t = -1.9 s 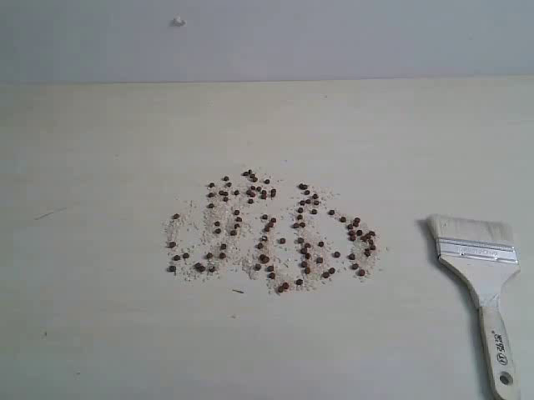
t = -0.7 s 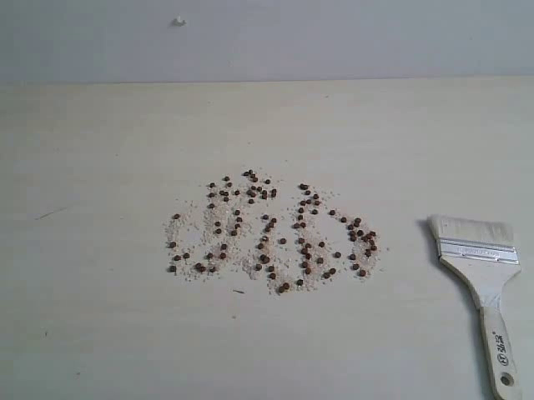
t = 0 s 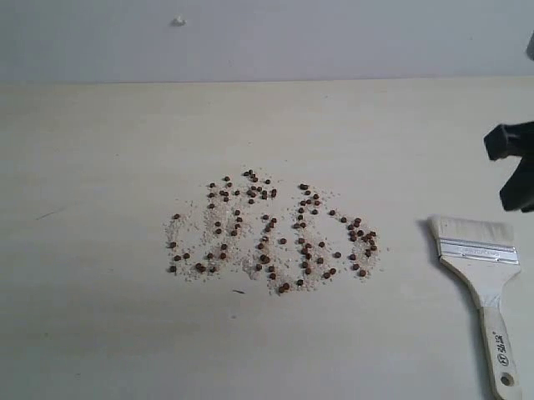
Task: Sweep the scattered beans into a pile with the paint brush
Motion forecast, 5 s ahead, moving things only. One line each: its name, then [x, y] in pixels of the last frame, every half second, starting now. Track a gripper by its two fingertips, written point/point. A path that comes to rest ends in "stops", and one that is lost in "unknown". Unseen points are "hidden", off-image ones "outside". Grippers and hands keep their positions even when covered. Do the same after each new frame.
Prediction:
white paint brush: [484, 285] [484, 285] [484, 285] [484, 285] [484, 285] [484, 285] [484, 285] [488, 283] [493, 275] [500, 226] [496, 195]
robot's right gripper: [505, 196]/[519, 197] [481, 264]/[530, 271] [475, 298]/[524, 306] [492, 295]/outside [466, 302]/[515, 307] [469, 315]/[517, 320] [467, 314]/[515, 319] [477, 313]/[504, 315] [485, 313]/[511, 313] [501, 263]/[529, 262] [493, 226]/[521, 223]

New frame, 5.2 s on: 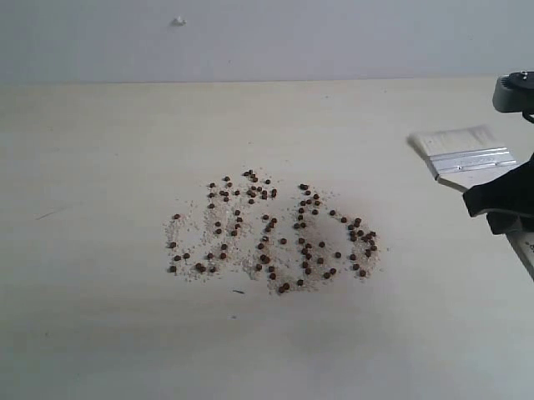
white paint brush: [493, 192] [466, 183] [449, 171] [443, 172] [441, 165] [407, 159] [365, 153] [329, 148] [312, 142] stops
robot's left gripper: outside outside outside outside outside [231, 99]/[231, 103] [237, 52]/[229, 105] [242, 45]/[222, 111] [244, 47]/[225, 107] [238, 32]/[231, 97] [261, 53]/[247, 117]
robot's right gripper: [491, 223]/[519, 220] [465, 216]/[490, 212] [450, 199]/[474, 194] [443, 202]/[466, 198] [441, 196]/[464, 191] [441, 183]/[463, 178] [374, 140]/[392, 139] [338, 152]/[351, 150] [316, 155]/[328, 151] stops

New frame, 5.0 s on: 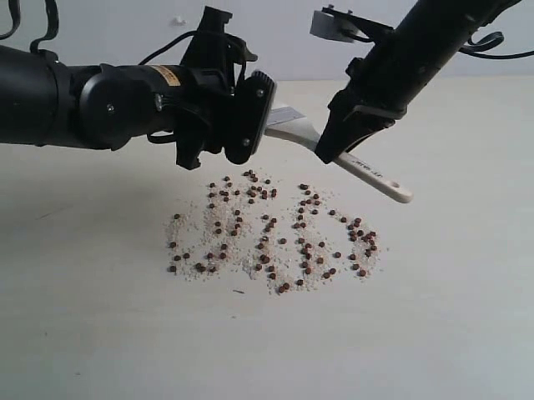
white paint brush: [312, 140] [311, 137] [310, 134] [313, 133] [318, 133] [317, 129] [313, 124] [283, 99] [191, 54] [162, 52] [152, 53]
robot's left gripper: [261, 53]/[247, 117] [282, 75]/[260, 138] [284, 75]/[265, 128] [277, 94]/[273, 106] [288, 97]/[284, 110] [283, 97]/[279, 110] [278, 96]/[274, 109] [240, 92]/[240, 106] [147, 87]/[153, 97] [128, 83]/[131, 90] [139, 100]/[141, 106]
robot's right gripper: [319, 157]/[330, 152] [318, 149]/[330, 145] [318, 149]/[330, 145] [316, 147]/[328, 144] [306, 146]/[331, 142] [341, 162]/[370, 152] [346, 142]/[375, 131] [391, 10]/outside [377, 35]/[413, 16] outside [264, 17]/[283, 11]

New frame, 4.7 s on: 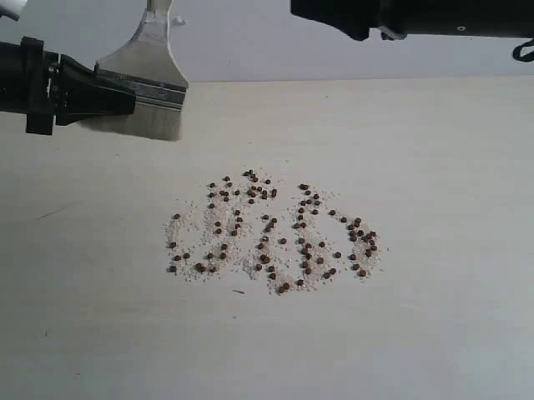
white paint brush: [150, 52] [154, 53] [154, 53] [154, 51] [157, 46] [174, 45] [188, 48] [198, 49] [208, 50] stops
robot's left gripper: [137, 97]/[139, 103] [140, 100]/[142, 106] [140, 99]/[142, 105] [140, 98]/[142, 105] [147, 92]/[149, 100] [166, 93]/[168, 100] [178, 94]/[180, 100] [187, 98]/[188, 105] [202, 97]/[204, 104] stops
robot's right gripper: [286, 3]/outside [270, 20]/[293, 19] [239, 3]/outside [181, 14]/[194, 1] [180, 7]/outside [179, 5]/outside [180, 5]/outside [180, 6]/outside [180, 5]/outside [181, 4]/outside outside

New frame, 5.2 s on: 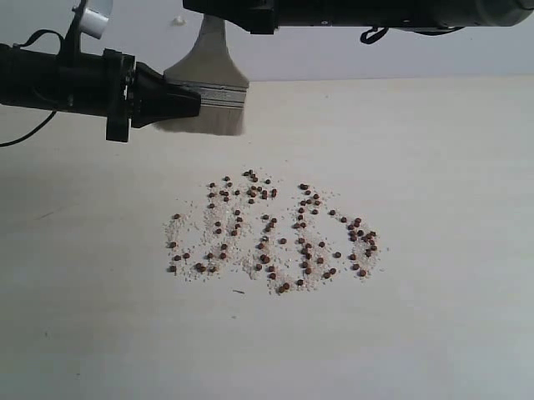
white paint brush: [212, 51] [213, 52] [216, 51] [274, 20] [381, 12] [474, 17] [526, 24] [532, 32] [528, 10] [436, 40] [408, 108]
robot's left gripper: [203, 97]/[204, 104] [202, 99]/[204, 108] [196, 96]/[202, 121] [133, 98]/[143, 108] [141, 143]/[142, 143] [141, 126]/[141, 126] [58, 126]/[58, 126] [24, 163]/[24, 163] [26, 168]/[26, 168] stops
robot's right gripper: outside outside outside outside outside outside outside outside outside outside [417, 53]/[427, 52]

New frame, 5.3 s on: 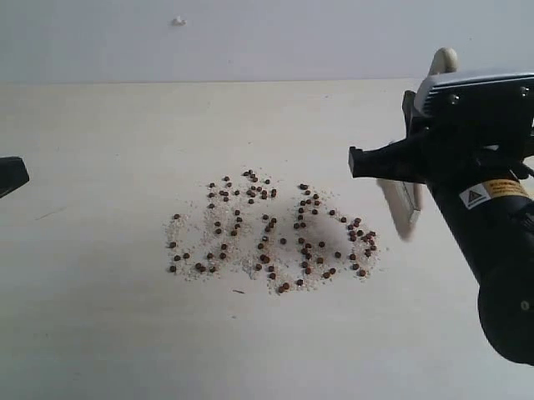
white paint brush: [417, 155] [414, 186] [391, 185] [364, 166] [349, 160] [340, 163] [331, 166] [315, 166] [319, 141] [332, 128] [336, 132]
brown beans with white grains: [271, 233] [271, 233] [270, 233] [268, 234] [266, 234] [265, 234] [264, 234] [262, 235] stops
robot's left gripper: [26, 169]/[27, 169] [26, 169]/[27, 169] [27, 169]/[27, 169] [27, 169]/[27, 169] [27, 170]/[27, 170] [27, 170]/[27, 170] [27, 170]/[27, 170] [27, 170]/[27, 170] [27, 170]/[27, 170] [27, 170]/[27, 170] [26, 210]/[26, 210]
robot's right gripper: [407, 100]/[418, 99] [406, 144]/[416, 143] [390, 132]/[400, 132] [353, 111]/[362, 112] [377, 65]/[387, 65] [385, 122]/[395, 122] [338, 121]/[347, 121] [299, 120]/[307, 119] [311, 83]/[320, 83] [328, 60]/[338, 60] [324, 70]/[333, 69]

